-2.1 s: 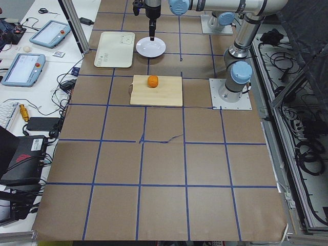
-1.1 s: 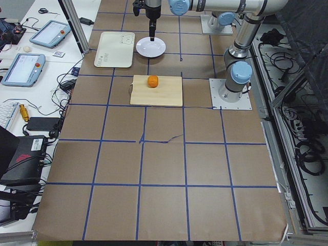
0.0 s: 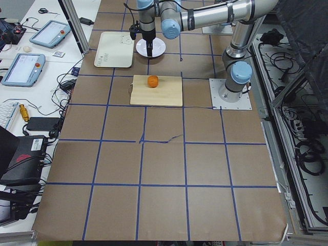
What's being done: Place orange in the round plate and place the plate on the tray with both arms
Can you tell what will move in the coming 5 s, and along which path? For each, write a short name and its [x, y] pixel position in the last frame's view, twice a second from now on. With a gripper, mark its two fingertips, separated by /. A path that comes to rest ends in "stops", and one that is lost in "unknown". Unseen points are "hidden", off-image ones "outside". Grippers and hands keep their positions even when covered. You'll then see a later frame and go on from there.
orange: [153, 81] [153, 81] [153, 81] [152, 77] [148, 59] [148, 51] [149, 48] [150, 46] stops
right gripper: [150, 57]/[149, 53] [152, 73]/[150, 69] [153, 85]/[151, 79] [153, 82]/[151, 75] [150, 63]/[148, 58] [149, 54]/[147, 48] [148, 51]/[147, 45] [148, 48]/[147, 42] [149, 38]/[149, 34] [155, 29]/[155, 26] [154, 30]/[154, 27]
left gripper: outside outside outside outside outside outside outside outside outside [148, 24]/[154, 25] [150, 31]/[155, 31]

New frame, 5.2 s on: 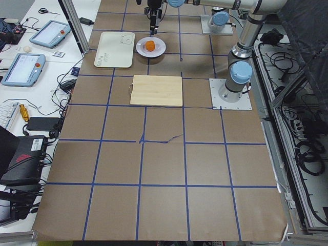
orange: [150, 46] [150, 46] [150, 46] [150, 48] [150, 49] [150, 50] [150, 50] [146, 48] [134, 41] [122, 40] [112, 45]
white round plate: [151, 47] [151, 47] [151, 47] [150, 47] [150, 48] [150, 47] [150, 47] [146, 44] [134, 37] [123, 36] [113, 41]
left gripper: [151, 35]/[156, 35] [153, 35]/[156, 36] [154, 36]/[157, 37] [155, 37]/[156, 38] [155, 39]/[156, 40] [155, 39]/[156, 41] [155, 39]/[155, 40] [151, 36]/[151, 38] [140, 30]/[141, 32] [130, 30]/[130, 31] [120, 35]/[121, 36]

